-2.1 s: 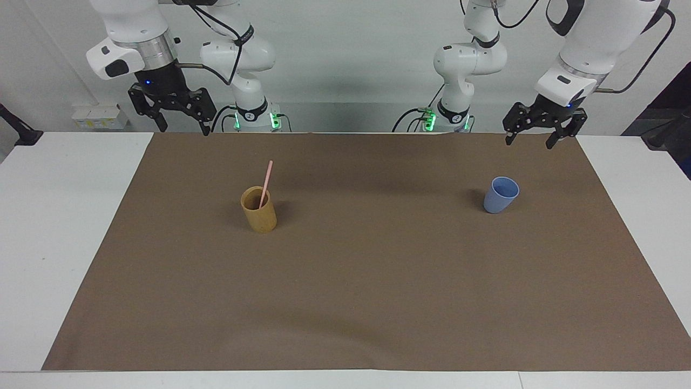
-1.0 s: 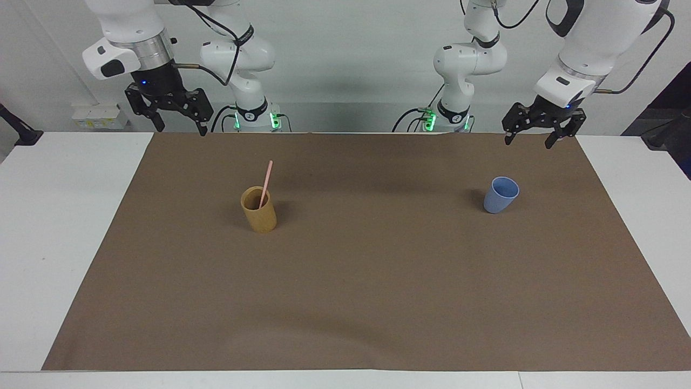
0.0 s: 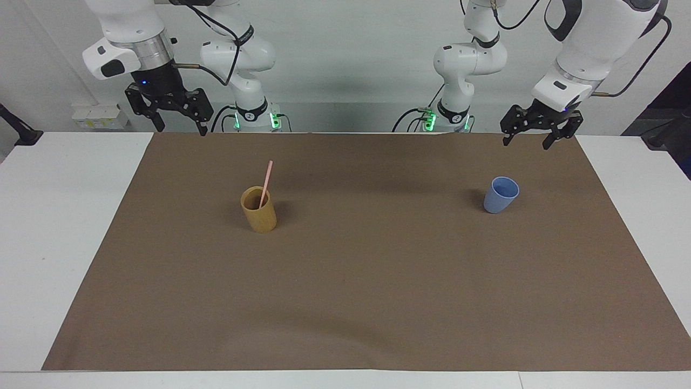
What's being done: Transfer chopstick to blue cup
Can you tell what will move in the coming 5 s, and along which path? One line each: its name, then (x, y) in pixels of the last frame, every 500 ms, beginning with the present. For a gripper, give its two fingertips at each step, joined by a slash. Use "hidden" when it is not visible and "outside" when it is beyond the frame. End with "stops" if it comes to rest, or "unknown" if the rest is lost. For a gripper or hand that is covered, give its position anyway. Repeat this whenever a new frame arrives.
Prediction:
blue cup: (501, 194) (501, 194) (501, 194) (501, 194) (501, 194) (501, 194) (501, 194) (501, 194) (490, 189) (429, 188) (403, 199)
robot's left gripper: (507, 143)/(545, 146) (509, 149)/(545, 151) (520, 166)/(553, 166) (518, 178)/(549, 180) (508, 188)/(538, 189) (512, 191)/(526, 191) (516, 191)/(521, 192) (516, 190)/(517, 190) (480, 181)/(481, 181) (439, 183)/(441, 183) (414, 195)/(416, 195)

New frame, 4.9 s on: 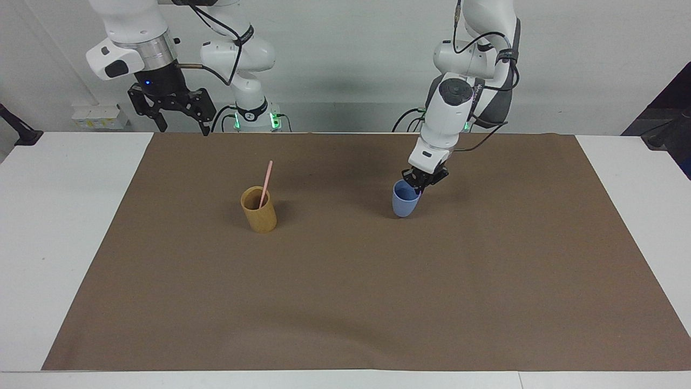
robot's left gripper: (418, 194)/(419, 194) (407, 197)/(409, 196) (397, 197)/(418, 194) (417, 187)/(448, 183) (466, 173)/(500, 173) (510, 156)/(547, 156) (515, 147)/(553, 147) stops
robot's right gripper: (165, 129)/(205, 133) (168, 130)/(209, 133) (175, 131)/(215, 134) (180, 132)/(220, 135) (219, 142)/(258, 145) (249, 155)/(285, 159) (256, 163)/(291, 168) (256, 163)/(288, 169) (255, 160)/(283, 166) (260, 162)/(277, 166) (261, 162)/(277, 166)

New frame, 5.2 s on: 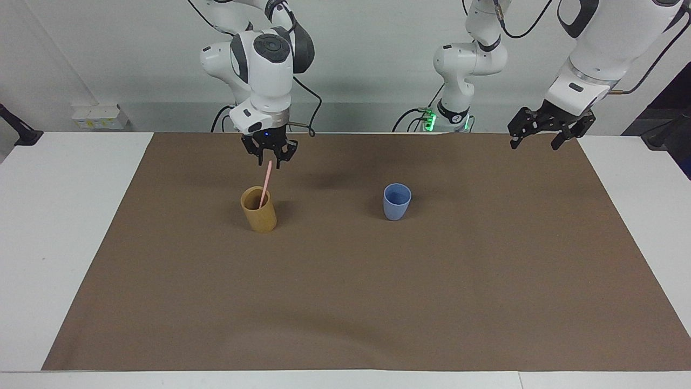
pink chopstick: (263, 194) (263, 194) (263, 194) (259, 191) (255, 181) (247, 166) (247, 158) (267, 150) (277, 146) (329, 148) (402, 164)
robot's right gripper: (261, 163)/(277, 166) (265, 165)/(270, 166) (266, 165)/(269, 165) (259, 157)/(262, 157) (247, 138)/(251, 139) (244, 128)/(248, 128) (243, 121)/(246, 121) (267, 108)/(270, 109) (320, 100)/(323, 100) (388, 120)/(391, 121) (403, 129)/(406, 130)

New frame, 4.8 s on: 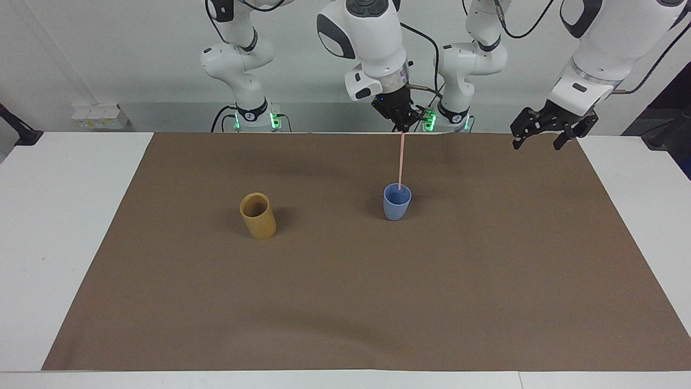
pink chopstick: (402, 163) (402, 165) (402, 176) (399, 183) stops
robot's right gripper: (402, 128)/(405, 129) (404, 135)/(407, 136) (402, 148)/(405, 149) (400, 156)/(403, 157) (391, 156)/(408, 163) (379, 149)/(406, 159) (350, 149)/(382, 159) (265, 132)/(301, 140) (212, 131)/(253, 135) (181, 128)/(223, 131) (167, 129)/(210, 131)

